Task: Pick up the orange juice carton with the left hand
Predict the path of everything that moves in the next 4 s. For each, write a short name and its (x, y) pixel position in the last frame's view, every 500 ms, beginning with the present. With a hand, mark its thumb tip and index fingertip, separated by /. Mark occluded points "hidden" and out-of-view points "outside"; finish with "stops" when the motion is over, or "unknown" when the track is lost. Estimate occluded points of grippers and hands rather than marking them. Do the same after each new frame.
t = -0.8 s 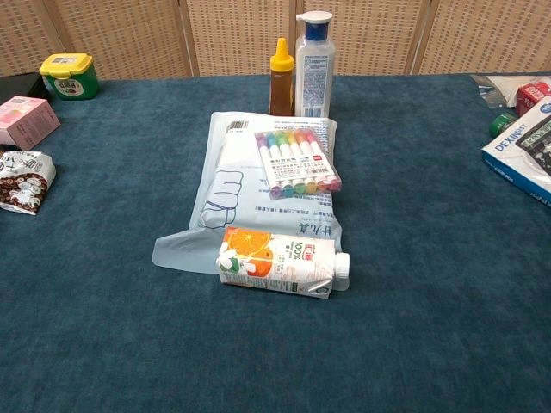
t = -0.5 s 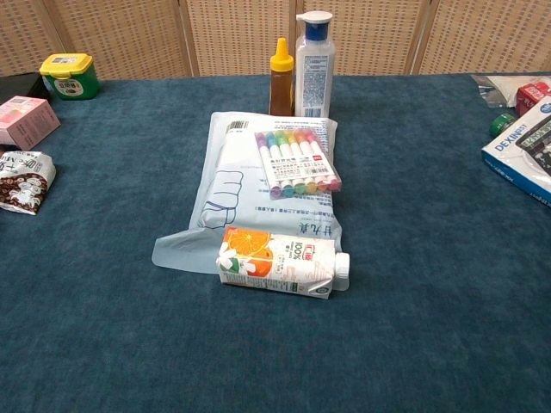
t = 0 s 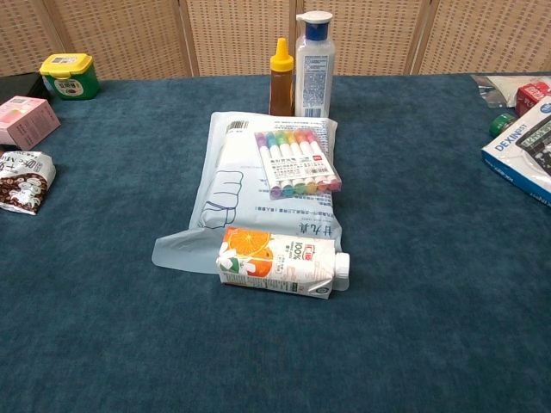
orange juice carton: (280, 262) (280, 262) (280, 262) (280, 262) (280, 262) (279, 273) (266, 268) (242, 190) (164, 3)
five-fingered robot hand: outside outside (146, 264)/(228, 166) (211, 282)/(284, 192) (245, 310)/(313, 222) (260, 319)/(316, 251) (262, 295)/(301, 252) (243, 218)/(277, 165) outside

